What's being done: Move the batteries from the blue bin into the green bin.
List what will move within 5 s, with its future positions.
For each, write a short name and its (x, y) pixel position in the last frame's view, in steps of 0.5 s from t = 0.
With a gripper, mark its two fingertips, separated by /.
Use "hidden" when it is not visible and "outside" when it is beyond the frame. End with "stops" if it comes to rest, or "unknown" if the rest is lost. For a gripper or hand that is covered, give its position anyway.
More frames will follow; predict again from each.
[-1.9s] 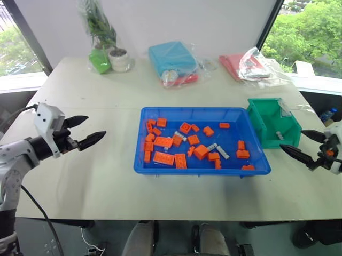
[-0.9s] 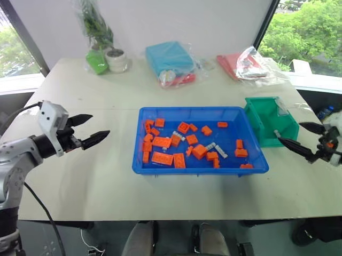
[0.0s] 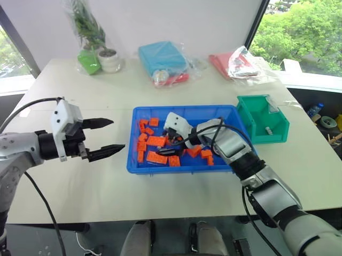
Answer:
grey battery: (159, 146) (159, 144) (159, 142) (159, 142) (159, 142) (162, 141) (170, 137) (174, 136) (177, 135) (176, 135) (174, 138)
long orange brick: (156, 141) (153, 139) (151, 138) (152, 138) (152, 138) (152, 138) hidden hidden (159, 121) stops
left gripper: (114, 122)/(126, 145) (112, 121)/(125, 143) (114, 118)/(127, 141) (114, 117)/(127, 139) (114, 115)/(127, 138) (115, 117)/(128, 140) (114, 119)/(128, 142) (117, 118)/(131, 141) (121, 116)/(133, 140) (122, 115)/(134, 138) (128, 119)/(138, 144)
right gripper: (162, 133)/(156, 153) (161, 134)/(157, 145) (159, 131)/(156, 140) (156, 127)/(153, 140) (152, 124)/(150, 141) (151, 128)/(152, 143) (146, 137)/(147, 141) (161, 133)/(159, 142) (176, 129)/(170, 143) (176, 131)/(170, 144) (172, 136)/(169, 141)

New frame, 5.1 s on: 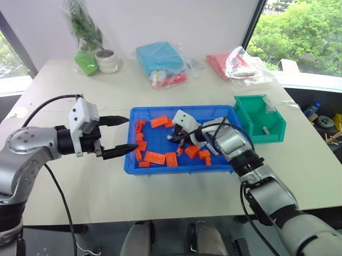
grey battery: (174, 138) (245, 107) hidden hidden (256, 130) (258, 131) hidden hidden hidden hidden (260, 131)
grey battery: hidden (188, 131) (185, 130) (184, 130) (182, 130) (181, 132) hidden hidden hidden hidden (270, 121)
grey battery: (201, 145) (205, 145) (204, 145) (203, 145) hidden (202, 146) (202, 145) (202, 145) (199, 140) (195, 132) (264, 111)
grey battery: (213, 149) (216, 150) (215, 150) (214, 149) (213, 149) (214, 149) (214, 149) (214, 149) (215, 151) (217, 154) (219, 154)
left gripper: (130, 120)/(138, 145) (133, 122)/(141, 148) (137, 121)/(145, 146) (138, 120)/(147, 145) (136, 118)/(145, 143) (136, 116)/(146, 141) (138, 115)/(148, 141) (141, 115)/(150, 140) (140, 112)/(149, 138) (136, 108)/(146, 134) (142, 110)/(152, 135)
right gripper: (170, 137)/(169, 140) (240, 105)/(239, 107) (231, 111)/(226, 117) (192, 117)/(181, 126) (183, 125)/(178, 134) (180, 128)/(179, 132) (191, 128)/(190, 138) (201, 128)/(202, 143) (194, 131)/(194, 144) (190, 130)/(190, 134) (259, 110)/(258, 113)

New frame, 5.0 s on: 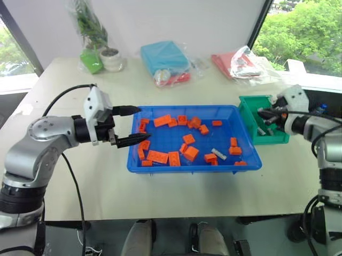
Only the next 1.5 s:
right gripper: (259, 110)/(258, 113) (228, 122)/(221, 134) (219, 139)/(217, 153) (213, 146)/(212, 153)

